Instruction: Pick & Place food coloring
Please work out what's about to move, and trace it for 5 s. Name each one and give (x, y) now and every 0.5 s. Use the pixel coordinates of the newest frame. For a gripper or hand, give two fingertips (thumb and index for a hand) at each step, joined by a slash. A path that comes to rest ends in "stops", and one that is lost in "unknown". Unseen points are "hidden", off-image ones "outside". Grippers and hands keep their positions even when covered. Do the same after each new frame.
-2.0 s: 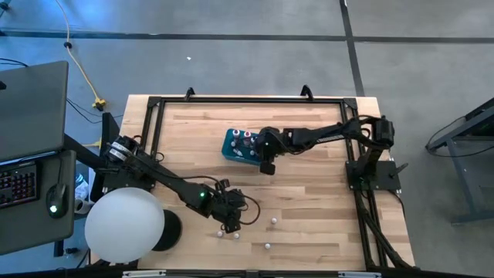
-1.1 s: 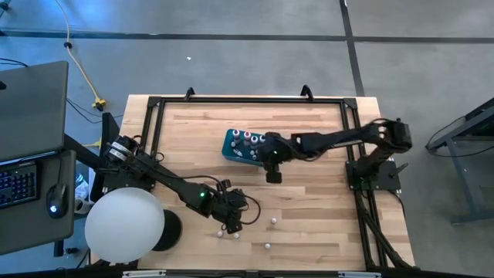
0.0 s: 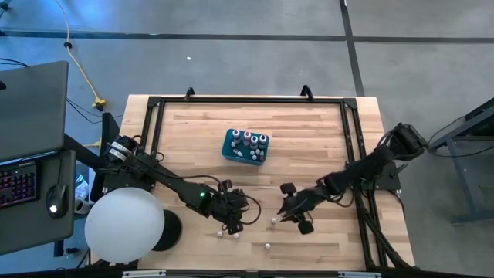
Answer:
small white-capped food coloring bottle: (273, 221) (273, 221) (273, 221) (278, 221) (283, 223) (284, 225) (288, 228) (287, 229) (287, 229) hidden (269, 171)
robot's right gripper: (280, 222)/(278, 216) (280, 223)/(277, 217) (272, 225)/(270, 219) (273, 230)/(270, 223) (292, 222)/(293, 215) (291, 221)/(293, 216) (291, 226)/(291, 219) (291, 225)/(290, 218) (292, 228)/(290, 222) (289, 225)/(288, 219) (273, 198)/(273, 194)

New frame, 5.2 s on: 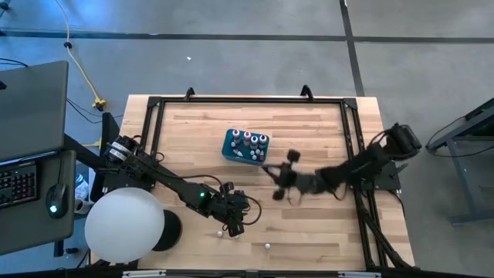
small white-capped food coloring bottle: (269, 171) (264, 157) (262, 156) (262, 158) (262, 158) (262, 158) (262, 158) (262, 158) (262, 158) (262, 158) hidden
small white-capped food coloring bottle: (267, 246) (267, 246) (267, 246) (267, 246) (267, 246) (267, 248) (263, 233) (258, 215) (256, 193) (257, 167) (257, 151)
robot's left gripper: (245, 206)/(247, 214) (245, 206)/(247, 214) (245, 206)/(247, 214) (245, 206)/(246, 213) (248, 206)/(249, 214) (247, 207)/(249, 214) (247, 207)/(249, 215) (247, 207)/(249, 214) (241, 191)/(245, 197) (223, 181)/(228, 187) (223, 182)/(228, 187)
robot's right gripper: (265, 169)/(266, 166) (259, 155)/(260, 151) (258, 157)/(260, 149) (267, 206)/(264, 198) (273, 241)/(269, 233) (263, 258)/(259, 251) (264, 256)/(260, 250) (252, 239)/(251, 236) (247, 187)/(247, 183) (250, 161)/(251, 158) (252, 155)/(253, 151)

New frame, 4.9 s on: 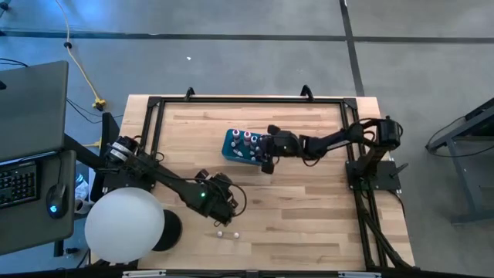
small white-capped food coloring bottle: (236, 236) (236, 236) (236, 236) (236, 236) (236, 235) (236, 233) (244, 195) (252, 157) (253, 153) stops
robot's left gripper: (223, 182)/(228, 187) (223, 182)/(228, 188) (223, 184)/(227, 190) (222, 184)/(227, 190) (222, 182)/(227, 189) (222, 183)/(227, 190) (222, 183)/(227, 190) (222, 184)/(227, 191) (222, 184)/(227, 191) (219, 197)/(222, 204) (224, 231)/(222, 239)
robot's right gripper: (251, 152)/(252, 149) (250, 159)/(251, 151) (253, 199)/(251, 191) (250, 230)/(246, 222) (233, 241)/(230, 234) (234, 232)/(233, 229) (246, 175)/(247, 172) (256, 152)/(257, 149) (255, 154)/(256, 150) stops

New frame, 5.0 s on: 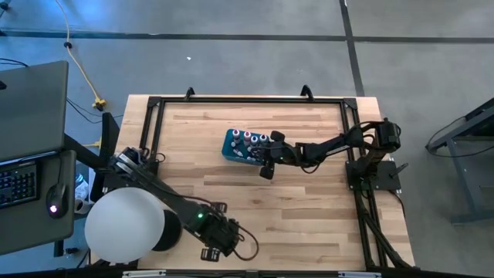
robot's left gripper: (224, 231)/(222, 239) (223, 230)/(222, 238) (222, 227)/(221, 235) (206, 211)/(209, 218) (202, 210)/(205, 216) (206, 212)/(207, 215) (234, 177)/(235, 180) (252, 148)/(253, 150) (240, 144)/(243, 152) (210, 123)/(215, 133) (199, 145)/(203, 154)
robot's right gripper: (255, 156)/(257, 150) (255, 156)/(257, 150) (256, 156)/(258, 150) (256, 157)/(257, 150) (256, 157)/(257, 151) (255, 156)/(257, 149) (277, 139)/(280, 132) (299, 144)/(301, 138) (299, 144)/(302, 137) (322, 139)/(324, 132) (333, 140)/(335, 133)

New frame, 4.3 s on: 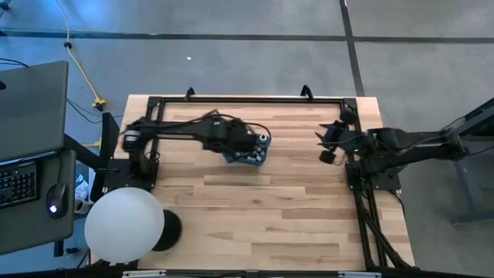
robot's left gripper: (222, 130)/(227, 138) (193, 133)/(199, 141) (203, 149)/(205, 158) (202, 151)/(204, 160) (203, 154)/(204, 164) (203, 158)/(204, 167) stops
robot's right gripper: (315, 132)/(318, 125) (332, 139)/(334, 131) (334, 133)/(336, 125) (320, 142)/(322, 135) (312, 149)/(314, 142) stops

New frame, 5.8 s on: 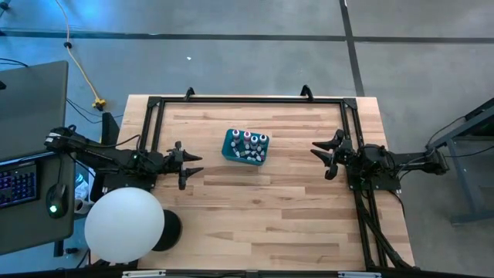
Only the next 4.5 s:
human hand: outside outside outside outside outside outside outside (19, 217)/(25, 205) (33, 207)/(40, 196) (44, 200)/(51, 189)

